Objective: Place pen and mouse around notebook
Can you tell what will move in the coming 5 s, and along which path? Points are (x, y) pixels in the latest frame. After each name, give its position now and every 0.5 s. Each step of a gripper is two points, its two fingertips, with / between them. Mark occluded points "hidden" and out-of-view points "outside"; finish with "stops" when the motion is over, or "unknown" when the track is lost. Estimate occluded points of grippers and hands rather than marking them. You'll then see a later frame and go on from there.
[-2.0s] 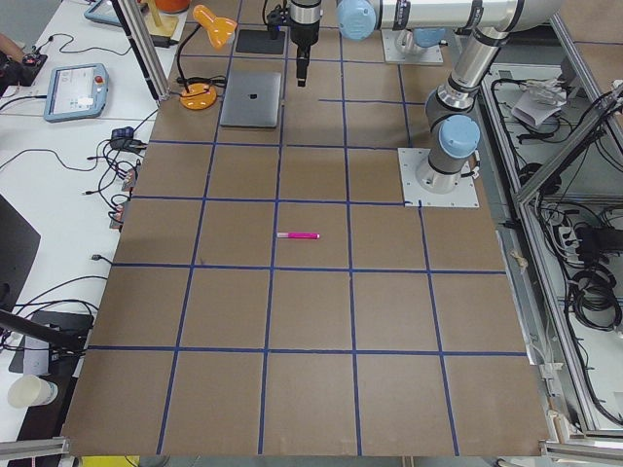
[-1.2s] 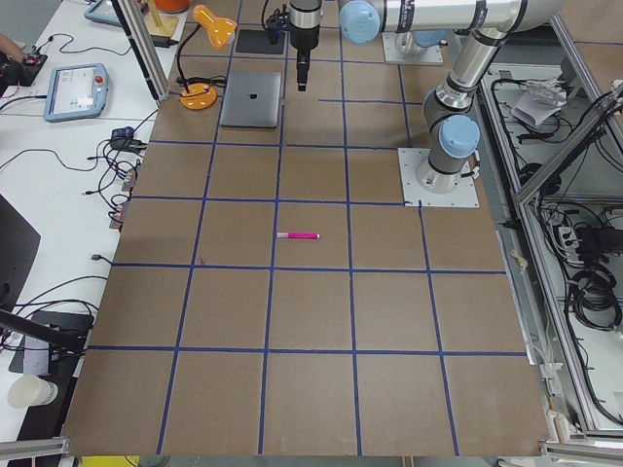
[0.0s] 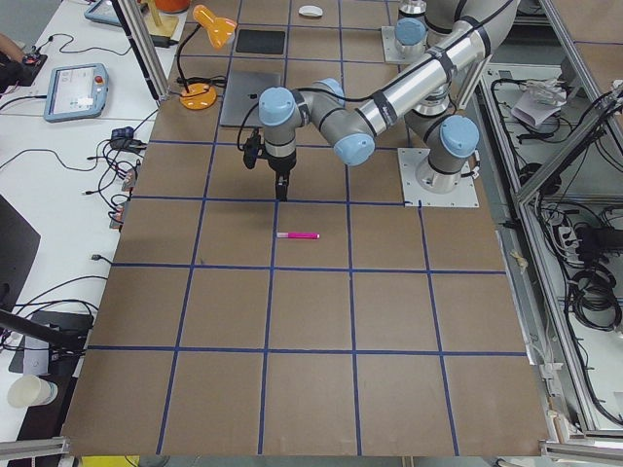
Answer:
pink pen: (298, 235) (298, 235) (298, 235) (298, 235) (298, 235) (298, 235) (293, 232) (285, 224) (278, 193) (270, 163) (267, 136)
white computer mouse: (311, 12) (311, 12) (311, 12) (310, 11) (310, 11) (310, 10) (288, 13) (261, 25) (259, 30) (258, 36) (257, 40)
robot's left gripper: (284, 199)/(286, 175) (284, 233)/(287, 209) (289, 244)/(293, 222) (292, 243)/(294, 228) (293, 244)/(295, 233) (293, 242)/(295, 233) (291, 240)/(292, 235) (281, 228)/(282, 223) (264, 194)/(264, 190) (262, 168)/(261, 164) (268, 133)/(265, 130)
robot's right gripper: outside (296, 7)/outside (306, 15)/(307, 3) (309, 17)/(310, 5) (313, 21)/(313, 9) (312, 19)/(312, 11) (294, 12)/(294, 4) (264, 34)/(264, 28) (252, 44)/(253, 37) (259, 46)/(260, 39) (259, 47)/(260, 36)

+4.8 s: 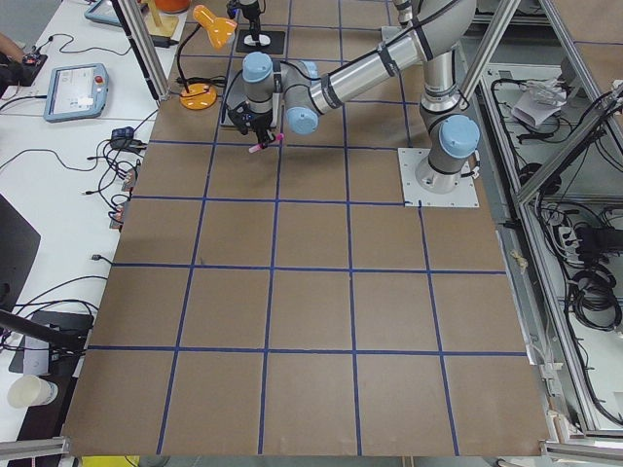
pink pen: (266, 143) (269, 122) (287, 97) (296, 93) (300, 95) (302, 98) stops
robot's left gripper: (265, 146)/(262, 143) (276, 115)/(273, 113) (292, 97)/(288, 95) (299, 97)/(295, 96) (305, 102)/(301, 101) (305, 104)/(302, 103) (307, 104)/(299, 102) (305, 103)/(287, 94) (285, 111)/(275, 95) (277, 115)/(275, 96) (288, 105)/(289, 87)
robot's right gripper: (260, 48)/(261, 39) (254, 39)/(255, 27) (252, 21)/(252, 8) outside (291, 1)/outside stops

